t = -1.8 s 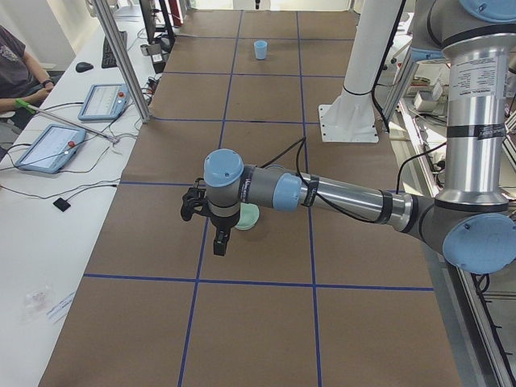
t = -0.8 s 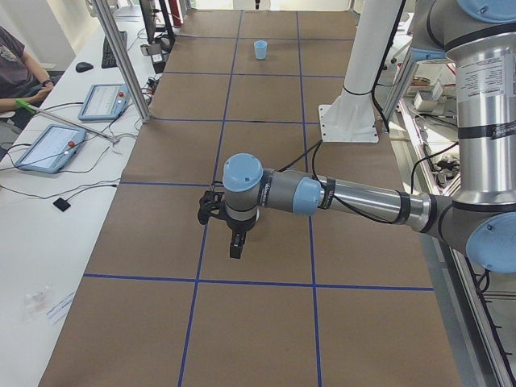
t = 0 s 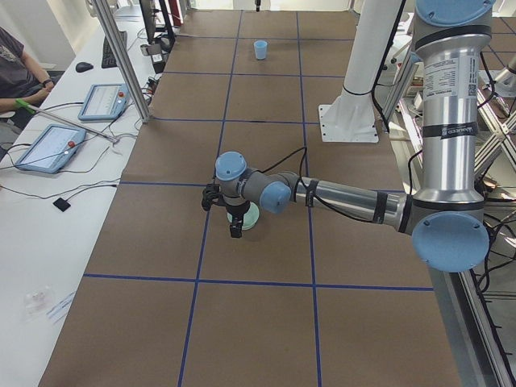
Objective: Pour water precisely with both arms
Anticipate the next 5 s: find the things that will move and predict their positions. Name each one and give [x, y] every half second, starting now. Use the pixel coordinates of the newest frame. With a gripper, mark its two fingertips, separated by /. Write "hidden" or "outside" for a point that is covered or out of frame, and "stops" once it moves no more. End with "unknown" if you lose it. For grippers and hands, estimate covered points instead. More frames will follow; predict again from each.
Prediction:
light green bowl: [244, 216] [244, 216] [244, 216] [244, 216] [243, 202] [240, 168] [239, 140] [245, 131] [251, 122] [256, 115] [256, 115]
robot's left gripper: [239, 235]/[244, 213] [236, 231]/[241, 211] [240, 234]/[244, 214] [242, 235]/[246, 219] [245, 227]/[245, 226] [238, 196]/[239, 195] [242, 143]/[242, 142] [255, 121]/[255, 121] [258, 122]/[258, 121] [257, 124]/[257, 120] [252, 120]/[252, 107]
robot's right gripper: [258, 11]/[257, 4] [259, 15]/[257, 8] [259, 15]/[257, 8] [259, 15]/[257, 8] [259, 16]/[257, 9] [258, 16]/[256, 9] [258, 16]/[256, 9] [258, 17]/[256, 10] [259, 18]/[257, 12] stops

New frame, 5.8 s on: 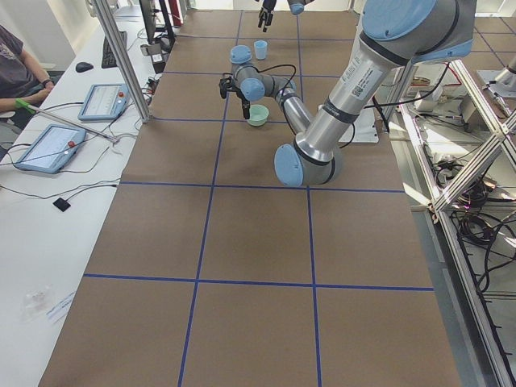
robot's left gripper: [247, 119]/[247, 104] [245, 119]/[244, 104] [234, 125]/[234, 109] [230, 127]/[229, 112] [229, 126]/[228, 111] [227, 126]/[226, 110] [227, 126]/[226, 110] [226, 126]/[225, 111] [225, 127]/[224, 111] stops
robot's right gripper: [264, 31]/[260, 27] [273, 32]/[267, 29] [273, 34]/[265, 30] [273, 41]/[265, 36] [272, 50]/[263, 45] [270, 51]/[261, 46] [267, 51]/[259, 45] [265, 51]/[257, 46] [264, 51]/[256, 46] [262, 52]/[255, 48] [256, 55]/[249, 51]

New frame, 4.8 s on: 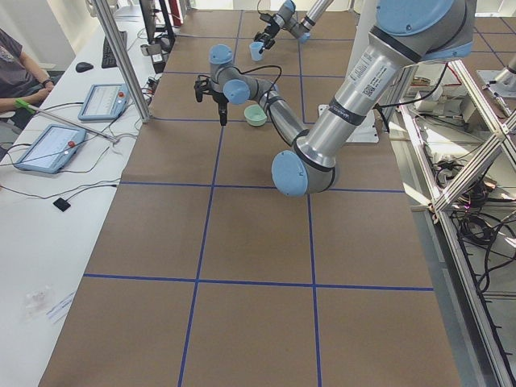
light blue cup: [256, 51] [252, 57] [248, 63] [250, 70] [257, 78] [264, 86] [265, 88] [266, 91] [264, 93] stops
robot's left gripper: [223, 126]/[222, 110] [219, 137]/[220, 121] [213, 148]/[215, 132] [206, 160]/[209, 144] [203, 165]/[207, 149] stops
robot's right gripper: [259, 52]/[252, 49] [249, 58]/[243, 54] [244, 62]/[238, 57] [258, 85]/[252, 78] [265, 96]/[258, 87] [267, 94]/[260, 84] [269, 96]/[261, 86] [269, 98]/[261, 88] [268, 98]/[260, 88] [265, 99]/[257, 90] [264, 98]/[255, 89]

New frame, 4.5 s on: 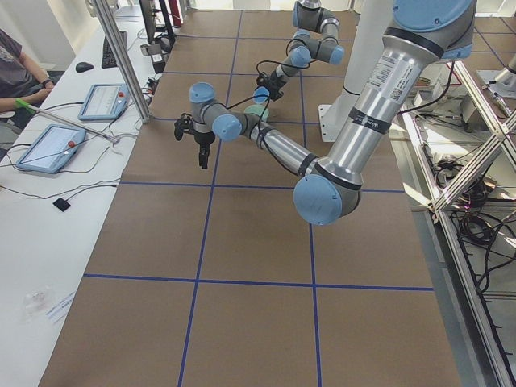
light blue cup: [261, 94] [261, 94] [260, 94] [260, 91] [261, 86] [261, 78] [261, 63] [261, 48] stops
robot's right gripper: [265, 99]/[256, 90] [264, 98]/[255, 89] [264, 97]/[255, 88] [262, 99]/[253, 90] [263, 98]/[255, 88] [265, 86]/[259, 77] [265, 65]/[259, 58] [263, 50]/[258, 45] stops

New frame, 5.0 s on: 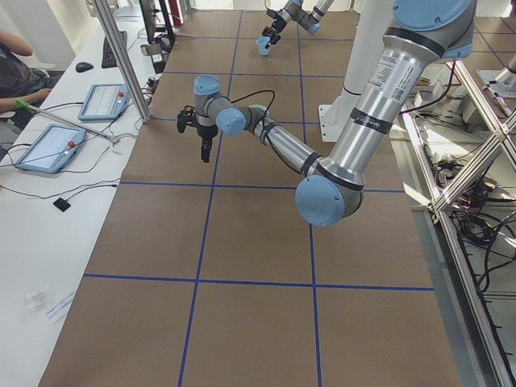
robot's left gripper: [206, 162]/[210, 145] [206, 162]/[210, 145] [206, 161]/[210, 145] [208, 159]/[211, 142] [209, 158]/[212, 141] [213, 153]/[215, 136] [240, 135]/[240, 120] [256, 129]/[256, 115] [256, 128]/[257, 117] [257, 127]/[257, 120] [257, 121]/[257, 121]
robot's right gripper: [265, 48]/[260, 43] [266, 48]/[260, 43] [269, 46]/[261, 41] [274, 42]/[266, 37] [278, 34]/[270, 30] [253, 29]/[247, 25] [236, 22]/[231, 18] [232, 20]/[229, 15] [234, 16]/[230, 9] stops

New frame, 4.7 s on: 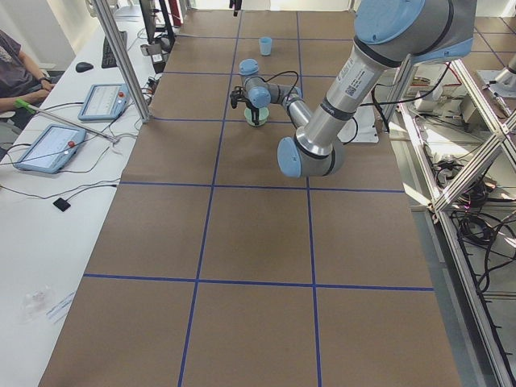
light green bowl: [256, 115] [249, 113] [244, 124] [244, 157] [245, 191] [245, 209] [245, 215] [244, 222] stops
robot's left gripper: [257, 126]/[257, 123] [253, 118]/[253, 117] [241, 133]/[241, 132] [236, 175]/[236, 175] [238, 206]/[239, 206] [241, 225]/[241, 225] [241, 231]/[242, 229] [231, 235]/[238, 217] [204, 245]/[214, 221] [201, 260]/[208, 233] [204, 263]/[211, 236]
robot's right gripper: [235, 15]/[231, 8] [236, 14]/[232, 7] [236, 12]/[233, 4] [242, 8]/[238, 1] [246, 6]/outside [247, 6]/outside [247, 6]/outside [248, 6]/outside [252, 7]/[249, 0] stops

